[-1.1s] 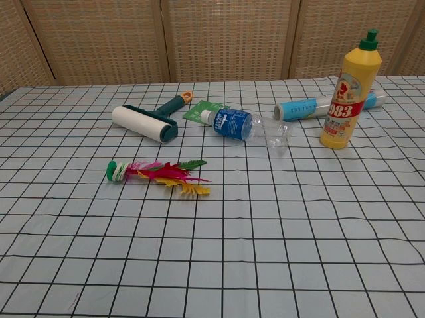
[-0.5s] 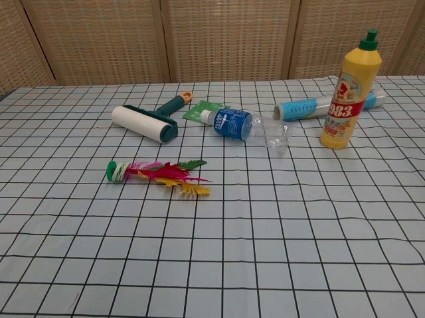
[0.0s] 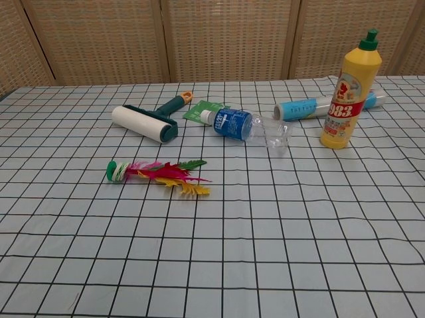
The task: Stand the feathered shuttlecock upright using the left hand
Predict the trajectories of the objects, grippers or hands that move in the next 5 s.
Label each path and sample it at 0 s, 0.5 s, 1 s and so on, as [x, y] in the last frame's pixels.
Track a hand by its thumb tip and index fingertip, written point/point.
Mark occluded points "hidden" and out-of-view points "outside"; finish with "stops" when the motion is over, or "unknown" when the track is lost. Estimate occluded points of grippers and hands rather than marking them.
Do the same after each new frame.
feathered shuttlecock: [158, 175] [158, 175] [158, 175] [158, 175] [158, 175] [158, 175] [158, 175] [158, 176] [153, 168] [134, 142] [123, 117]
left robot hand: outside outside [68, 158]/[95, 111] [141, 170]/[156, 146] [174, 173]/[184, 159] [191, 185]/[199, 172] [195, 184]/[200, 176] [196, 180]/[198, 178] [182, 164]/[184, 161] [141, 117]/[145, 112] [90, 83]/[98, 73]

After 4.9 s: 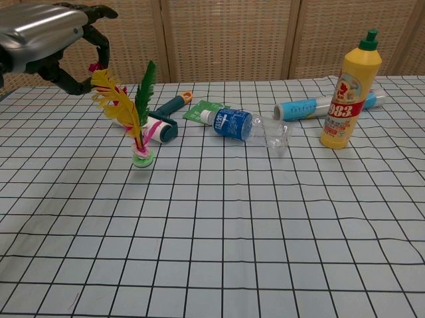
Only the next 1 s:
feathered shuttlecock: [130, 115] [93, 129] [104, 136]
left robot hand: [95, 81]/[102, 70] [72, 91]/[81, 82] [72, 111]/[76, 105]

